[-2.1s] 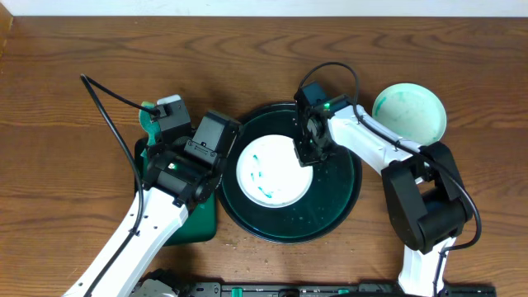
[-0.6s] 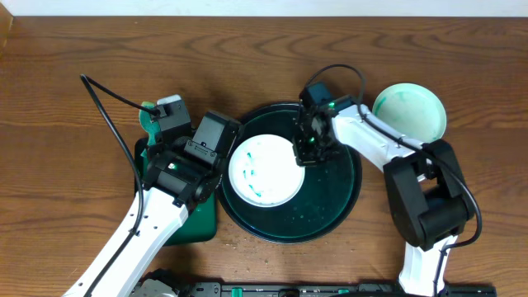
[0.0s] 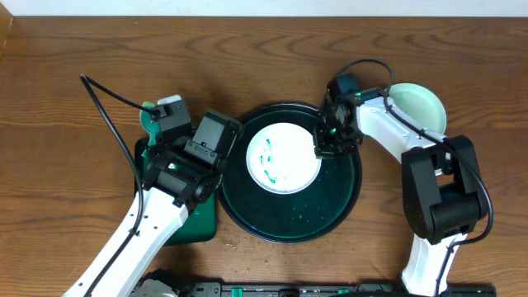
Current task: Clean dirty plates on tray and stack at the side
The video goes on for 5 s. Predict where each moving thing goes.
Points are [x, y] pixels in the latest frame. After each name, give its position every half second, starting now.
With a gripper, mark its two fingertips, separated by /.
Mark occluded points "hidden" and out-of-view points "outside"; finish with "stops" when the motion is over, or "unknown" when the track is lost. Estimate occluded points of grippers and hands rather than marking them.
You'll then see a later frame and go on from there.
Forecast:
green sponge: [150, 122] [152, 123] hidden [288, 172] [284, 167] [262, 153] [266, 156] [289, 154] [286, 157] [284, 160] [284, 162]
robot's left gripper: [161, 133]/[164, 132] [166, 134]/[168, 133] [217, 146]/[219, 145] [276, 154]/[278, 154] [294, 161]/[295, 161] [254, 146]/[256, 146] [266, 148]/[268, 148] [291, 144]/[293, 144] [307, 146]/[308, 146] [301, 168]/[303, 168] [264, 152]/[266, 152]

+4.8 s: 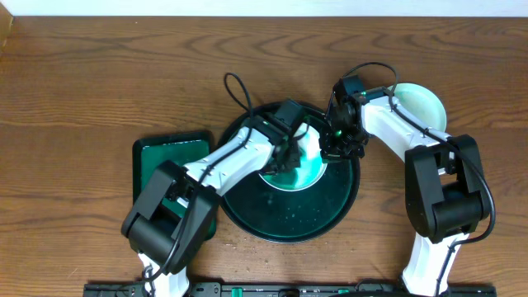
green sponge: [282, 162] [287, 163] [291, 165] [293, 169] [290, 178] [227, 167] [169, 172] [181, 186] [179, 183] [178, 180] [177, 177]
robot's left gripper: [282, 163]/[284, 162] [259, 145]/[261, 145] [274, 140]/[276, 140] [305, 163]/[307, 164] [291, 164]/[293, 164] [215, 149]/[217, 149] [164, 159]/[165, 159] [171, 171]/[180, 168] [165, 173]/[183, 166] [156, 158]/[186, 144] [156, 159]/[187, 144]
robot's right gripper: [325, 161]/[325, 161] [323, 162]/[323, 162] [323, 162]/[323, 162] [325, 163]/[325, 163] [324, 162]/[324, 162] [324, 161]/[324, 161] [323, 159]/[323, 159] [323, 157]/[323, 157] [322, 156]/[322, 156] [322, 138]/[322, 138] [311, 138]/[311, 138]

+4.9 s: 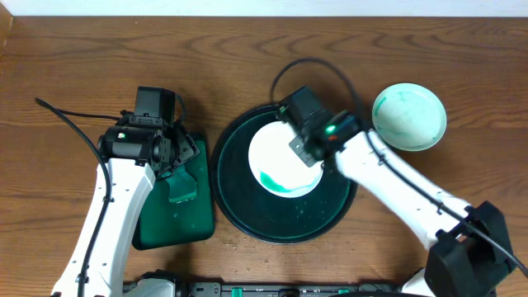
white plate with green smears: [286, 159] [299, 144] [320, 139] [309, 131] [305, 128] [314, 124] [306, 141] [312, 139] [318, 137] stops
robot's right gripper: [313, 138]/[313, 138] [313, 130]/[313, 130] [323, 118]/[323, 118] [304, 118]/[304, 118] [308, 112]/[308, 112] [315, 108]/[315, 108] [311, 128]/[311, 128] [330, 114]/[330, 114] [318, 126]/[341, 120] [345, 117]/[366, 115] [343, 135]/[364, 134]

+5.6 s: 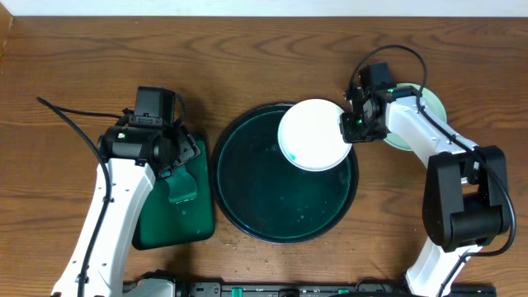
white plate with green smears: [315, 134] [324, 130] [330, 123] [317, 118] [322, 118] [329, 113] [335, 106] [341, 99] [414, 129] [422, 128] [414, 121]
robot's right gripper: [347, 136]/[348, 136] [348, 136]/[348, 136] [367, 112]/[367, 112] [342, 101]/[342, 101] [333, 106]/[333, 106] [328, 112]/[328, 112] [330, 100]/[330, 100] [384, 101]/[384, 101] [464, 146]/[464, 146] [451, 149]/[451, 149] [440, 140]/[443, 142]

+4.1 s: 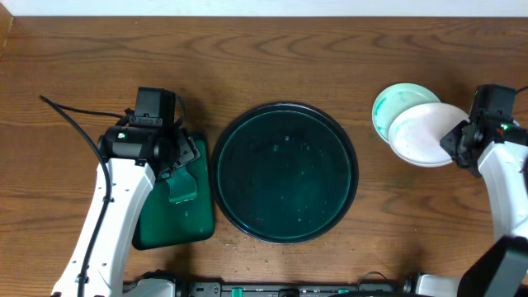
white plate with green smears: [429, 134] [420, 127] [412, 119] stops
robot's left gripper: [156, 159]/[188, 147] [156, 159]/[188, 147] [156, 159]/[188, 147] [156, 156]/[189, 145] [144, 139]/[179, 129] [99, 172]/[143, 162] [77, 225]/[125, 215] [79, 227]/[127, 217] [83, 232]/[130, 222] [91, 250]/[137, 240] [80, 209]/[128, 198]
robot's right gripper: [463, 153]/[463, 153] [447, 148]/[447, 148] [437, 135]/[445, 143] [407, 105]/[445, 120] [383, 92]/[434, 77] [406, 109]/[467, 88] [407, 130]/[466, 109] [406, 151]/[462, 129] stops

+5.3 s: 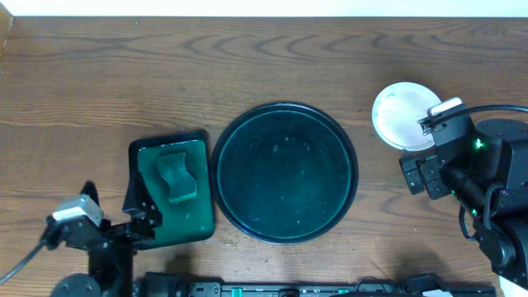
robot's left gripper: [92, 176]/[136, 167] [114, 167]/[154, 161] [129, 158]/[166, 154] [137, 159]/[172, 156] [145, 169]/[178, 163] stops
robot's right gripper: [406, 151]/[462, 130] [406, 151]/[462, 130] [406, 151]/[462, 130] [406, 151]/[461, 130] [406, 151]/[462, 130] [406, 151]/[462, 130] [406, 151]/[462, 130] [406, 151]/[462, 130] [406, 151]/[462, 129] [394, 129]/[454, 106] [373, 155]/[428, 136]

